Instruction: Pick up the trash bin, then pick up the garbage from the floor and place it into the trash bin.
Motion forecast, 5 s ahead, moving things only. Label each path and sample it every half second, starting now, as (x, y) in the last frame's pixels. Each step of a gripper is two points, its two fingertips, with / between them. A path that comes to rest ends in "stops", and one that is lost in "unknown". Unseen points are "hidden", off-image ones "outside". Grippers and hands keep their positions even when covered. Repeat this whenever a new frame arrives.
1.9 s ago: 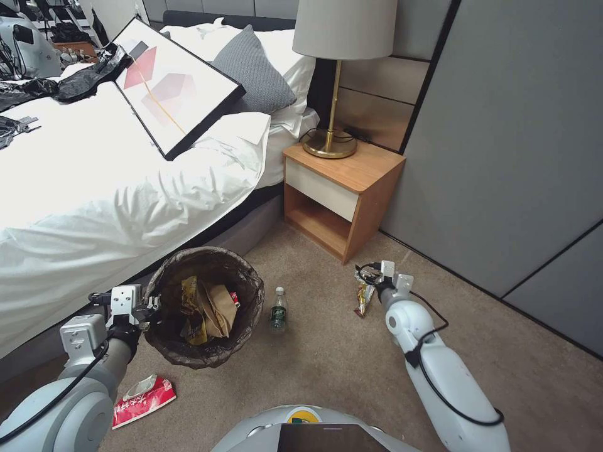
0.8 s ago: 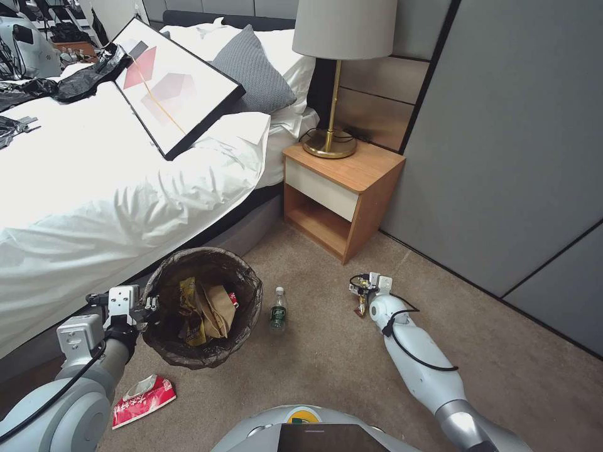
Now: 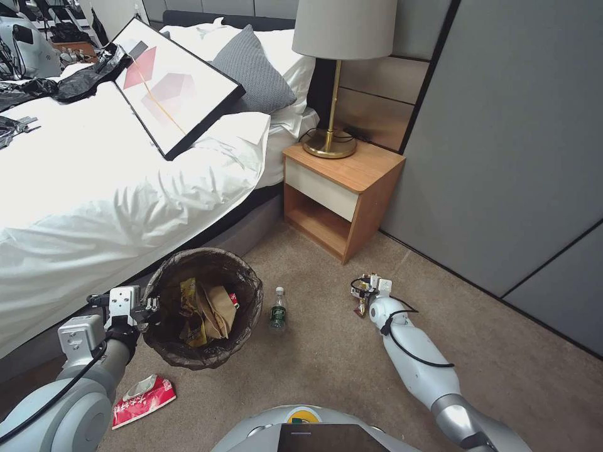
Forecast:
trash bin with dark liner: (204, 308) (204, 309) (205, 308) (207, 307) (208, 307) (209, 308) (215, 313) (215, 305) (216, 297) (218, 293) (222, 297)
crumpled snack wrapper: (365, 295) (365, 295) (366, 293) (368, 291) (370, 290) (377, 275) (372, 208) (320, 219) (268, 231) (224, 250) (204, 262)
robot's left gripper: (159, 285)/(160, 285) (160, 286)/(161, 286) (160, 285)/(161, 285) (162, 284)/(163, 284) (164, 282)/(165, 282) (166, 284)/(167, 284) (172, 287)/(174, 287) (172, 274)/(174, 274) (176, 265)/(177, 265) (178, 266)/(180, 266) (180, 270)/(182, 270)
robot's right gripper: (379, 290)/(354, 285) (378, 291)/(353, 286) (377, 291)/(352, 287) (373, 291)/(357, 289) (367, 291)/(364, 290) (376, 270)/(376, 270) (374, 220)/(374, 220) (323, 203)/(322, 203) (258, 233)/(258, 233) (227, 271)/(227, 271) (215, 278)/(209, 283)

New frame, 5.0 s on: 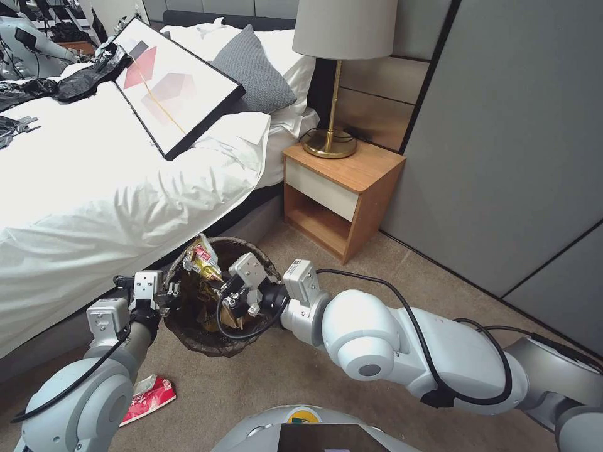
trash bin with dark liner: (222, 297) (221, 299) (221, 298) (218, 299) (216, 301) (214, 303) (213, 305) stops
crumpled snack wrapper: (204, 262) (210, 284) (205, 292) (202, 294) (201, 295) (199, 296) (198, 298) (197, 300) stops
plastic bottle with green label: hidden hidden (279, 310) (279, 310) (279, 310) (280, 310) (287, 310) (294, 311) (304, 312) (318, 314) (323, 315)
flattened red paper cup: (143, 401) (143, 401) (143, 401) (143, 401) (143, 401) (145, 400) (153, 391) (161, 383) (172, 374) (186, 361) (192, 356)
robot's left gripper: (180, 270)/(182, 270) (180, 274)/(181, 274) (179, 272)/(181, 272) (176, 270)/(177, 270) (171, 271)/(172, 271) (172, 275)/(173, 275) (171, 279)/(171, 279) (170, 282)/(171, 282) stops
robot's right gripper: (215, 278)/(209, 283) (226, 272)/(199, 298) (243, 250)/(204, 285) (290, 192)/(252, 211) (367, 190)/(328, 200) (420, 223)/(375, 227) (452, 242)/(402, 242) (453, 245)/(403, 244) (450, 247)/(402, 247) (447, 248)/(400, 248) (410, 254)/(371, 253)

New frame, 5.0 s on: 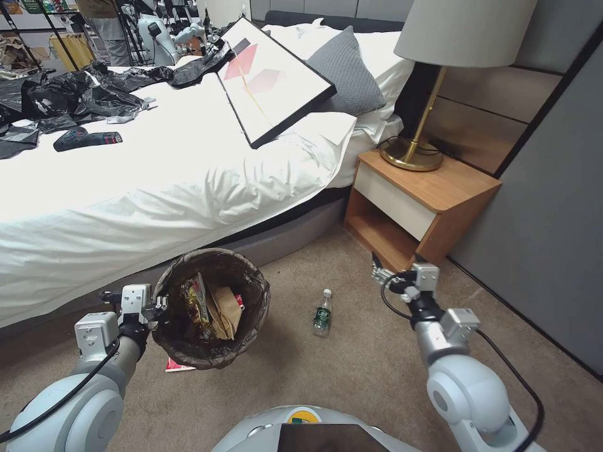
trash bin with dark liner: (210, 308) (211, 311) (212, 313) (212, 314) (213, 311) (213, 309) (214, 307) (215, 304) (217, 302) stops
crumpled snack wrapper: (194, 301) (195, 304) (196, 307) (196, 307) (197, 304) (198, 301) (199, 299) (200, 296) (202, 294) stops
plastic bottle with green label: (323, 315) (323, 315) (323, 315) (323, 315) (323, 315) (323, 315) (324, 300) (325, 286) (326, 271) (308, 232) (273, 215)
robot's left gripper: (168, 284)/(169, 284) (170, 285)/(171, 285) (170, 289)/(171, 289) (170, 288)/(170, 288) (169, 288)/(169, 288) (171, 284)/(171, 284) (173, 282)/(173, 282) (174, 277)/(174, 277) (175, 275)/(175, 275) stops
robot's right gripper: (410, 254)/(371, 253) (376, 264)/(345, 266) (351, 284)/(323, 282) (337, 296)/(311, 295) (335, 309)/(309, 307) (334, 312)/(308, 310) (333, 317)/(307, 316) (325, 313)/(311, 313) (328, 276)/(321, 277) (334, 229)/(325, 230) (269, 217)/(259, 222)

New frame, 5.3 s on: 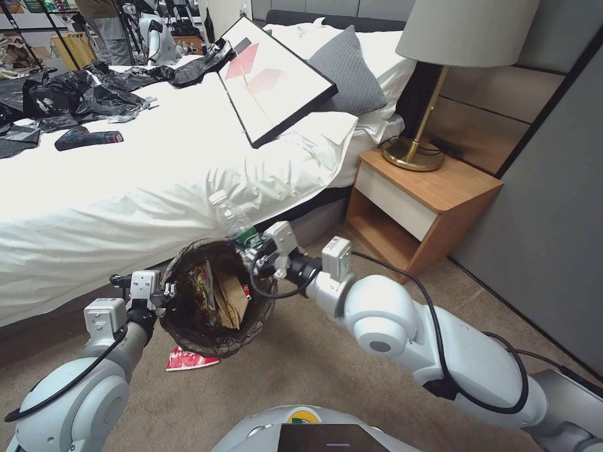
plastic bottle with green label: (236, 225) (215, 255) (214, 276) (215, 301) (214, 301) (213, 301) (211, 305) (208, 310) stops
flattened red paper cup: (192, 356) (192, 356) (192, 356) (192, 356) (192, 356) (192, 356) (194, 354) (197, 351) hidden (241, 328) (264, 322)
robot's right gripper: (241, 237)/(231, 245) (219, 268)/(209, 277) (228, 260)/(201, 282) (247, 236)/(209, 263) (302, 190)/(264, 205) (387, 186)/(346, 193) (418, 237)/(373, 241) (427, 239)/(381, 242) (430, 241)/(384, 245) (427, 243)/(382, 248) (426, 244)/(381, 249)

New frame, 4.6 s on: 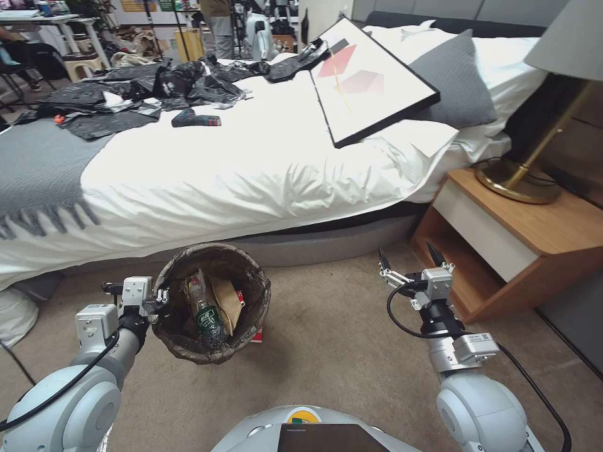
flattened red paper cup: (241, 328) (269, 321) (297, 320) (323, 321) (331, 323) stops
robot's right gripper: (427, 243)/(381, 248) (426, 244)/(381, 249) (425, 245)/(380, 249) (422, 245)/(377, 250) (393, 252)/(357, 258) (370, 275)/(342, 282) (359, 290)/(333, 298) (351, 302)/(325, 311) (347, 308)/(323, 316) (344, 311)/(320, 319) (339, 313)/(321, 319)

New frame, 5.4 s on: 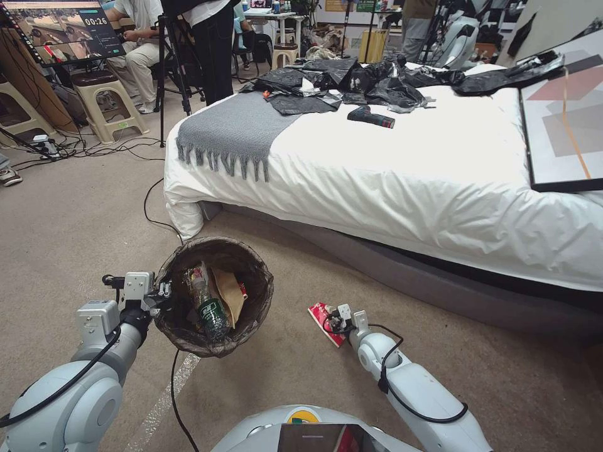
crumpled snack wrapper: (198, 290) (198, 290) (198, 291) (199, 290) (201, 289) (201, 291) (199, 295) (198, 299) (199, 292) (201, 282) (202, 277)
plastic bottle with green label: (210, 303) (210, 304) (210, 304) (211, 304) (213, 302) (212, 305) (211, 309) (209, 313) (210, 306) (211, 297) (211, 291)
flattened red paper cup: (328, 324) (326, 288) (324, 251) (299, 239) (238, 262) (229, 277) (232, 289) (235, 302) (236, 297) (238, 289) (238, 283)
robot's left gripper: (172, 269)/(172, 269) (172, 268)/(172, 268) (171, 270)/(171, 270) (173, 270)/(173, 270) (176, 267)/(176, 267) (176, 265)/(176, 265) (176, 268)/(177, 268) (173, 278)/(174, 278) (171, 268)/(171, 268) (176, 255)/(176, 255) (177, 254)/(178, 254)
robot's right gripper: (334, 316)/(328, 318) (337, 304)/(337, 304) (348, 240)/(348, 240) (304, 223)/(304, 223) (247, 250)/(246, 250) (234, 267)/(224, 275) (246, 250)/(218, 274) (329, 194)/(293, 213) (438, 220)/(390, 230) (455, 254)/(403, 256) (462, 263)/(410, 262)

